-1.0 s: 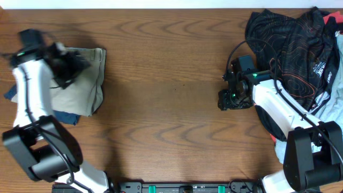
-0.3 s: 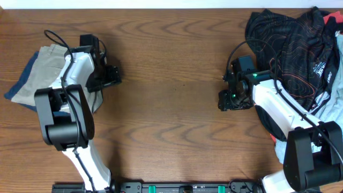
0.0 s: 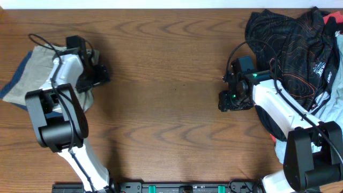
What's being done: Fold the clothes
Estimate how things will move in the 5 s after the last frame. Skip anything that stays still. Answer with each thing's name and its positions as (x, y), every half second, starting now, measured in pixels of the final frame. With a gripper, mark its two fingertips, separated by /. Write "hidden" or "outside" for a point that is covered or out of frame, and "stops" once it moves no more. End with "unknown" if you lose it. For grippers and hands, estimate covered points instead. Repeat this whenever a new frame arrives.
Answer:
robot's left gripper: (87, 86)/(105, 79) (99, 79)/(121, 73) (130, 104)/(153, 104) (123, 115)/(148, 113) (101, 119)/(130, 117) (96, 122)/(125, 121) stops
robot's right gripper: (220, 107)/(233, 106) (219, 105)/(236, 105) (237, 108)/(261, 116) (246, 113)/(270, 123) (251, 110)/(278, 115) (254, 111)/(282, 116) (254, 112)/(282, 117) (254, 113)/(283, 114) (250, 106)/(280, 104) (242, 110)/(272, 105) (242, 110)/(272, 105)

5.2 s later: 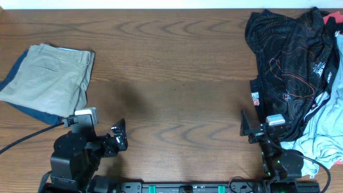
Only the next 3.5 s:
robot's left gripper: (96, 122)/(125, 121) (96, 122)/(125, 121) (93, 127)/(122, 125) (99, 117)/(126, 117) (94, 111)/(121, 111) stops

